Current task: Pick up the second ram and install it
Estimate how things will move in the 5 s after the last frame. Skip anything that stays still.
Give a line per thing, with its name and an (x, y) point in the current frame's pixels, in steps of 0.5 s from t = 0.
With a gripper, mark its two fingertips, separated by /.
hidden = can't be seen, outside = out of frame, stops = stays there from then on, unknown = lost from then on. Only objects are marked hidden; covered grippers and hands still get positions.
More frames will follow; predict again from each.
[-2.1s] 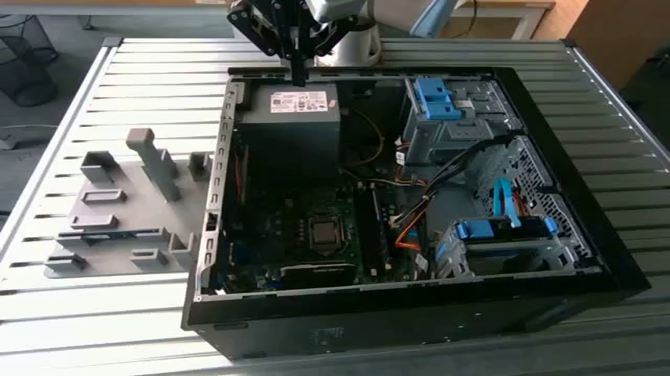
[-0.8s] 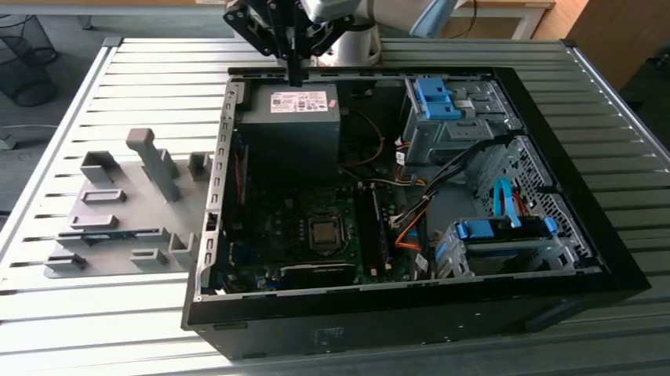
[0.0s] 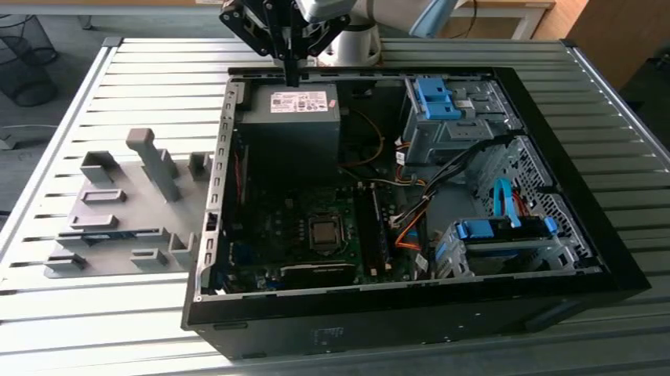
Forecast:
gripper: (301, 98)/(301, 98) (299, 98)/(299, 98) (297, 98)/(297, 98) (296, 98)/(295, 98) (294, 98)/(293, 98) (291, 98)/(291, 98) (289, 98)/(289, 98) (287, 98)/(287, 98) (285, 98)/(285, 98) stops

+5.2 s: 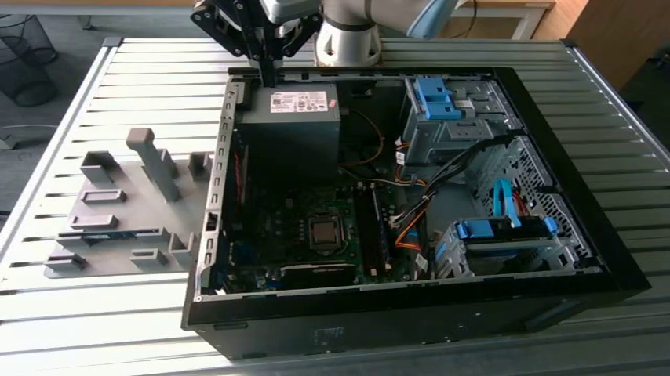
gripper: (279, 98)/(279, 98) (277, 98)/(276, 98) (274, 98)/(274, 98) (272, 98)/(271, 98) (269, 98)/(269, 98) (266, 98)/(266, 98) (264, 98)/(264, 98) (263, 98)/(263, 98) (262, 98)/(261, 98) stops

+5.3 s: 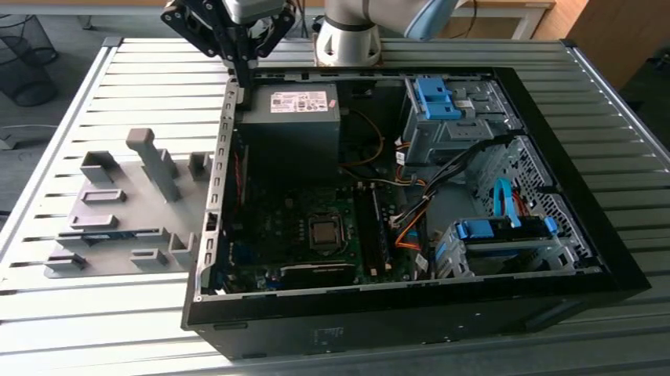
gripper: (256, 98)/(256, 98) (254, 98)/(254, 98) (253, 98)/(253, 98) (252, 98)/(252, 98) (250, 98)/(250, 98) (249, 98)/(248, 98) (247, 98)/(247, 98) (246, 98)/(245, 98) stops

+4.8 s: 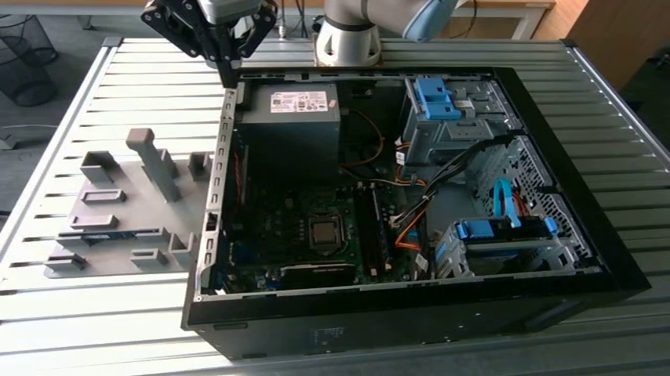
gripper: (241, 98)/(241, 98) (238, 98)/(238, 98) (235, 98)/(235, 98) (232, 98)/(232, 98) (229, 98)/(229, 98) (227, 98)/(226, 98) (224, 98)/(224, 98) (221, 98)/(221, 98) (219, 98)/(218, 98) (216, 98)/(216, 98) (213, 98)/(213, 98)

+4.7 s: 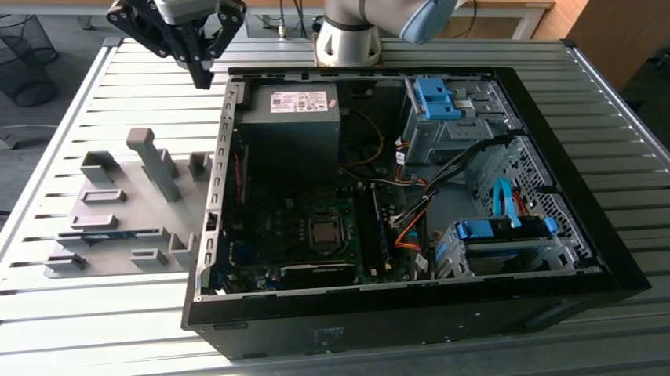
gripper: (215, 98)/(215, 98) (212, 98)/(212, 98) (209, 98)/(209, 98) (207, 98)/(207, 98) (204, 98)/(204, 98) (202, 98)/(201, 98) (199, 98)/(199, 98) (196, 98)/(196, 98) (194, 98)/(194, 98) (191, 98)/(191, 98) (188, 98)/(188, 98)

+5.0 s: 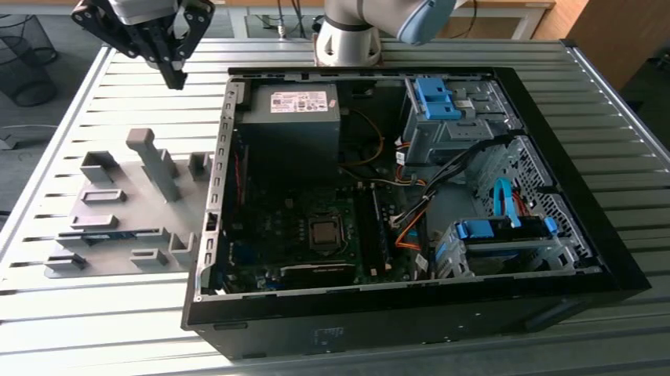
gripper: (188, 98)/(188, 98) (186, 98)/(186, 98) (183, 98)/(183, 98) (181, 98)/(180, 98) (178, 98)/(178, 98) (174, 98)/(174, 98) (169, 99)/(169, 99) (165, 102)/(165, 102) (160, 105)/(160, 105) (154, 105)/(153, 105) (150, 105)/(150, 105)

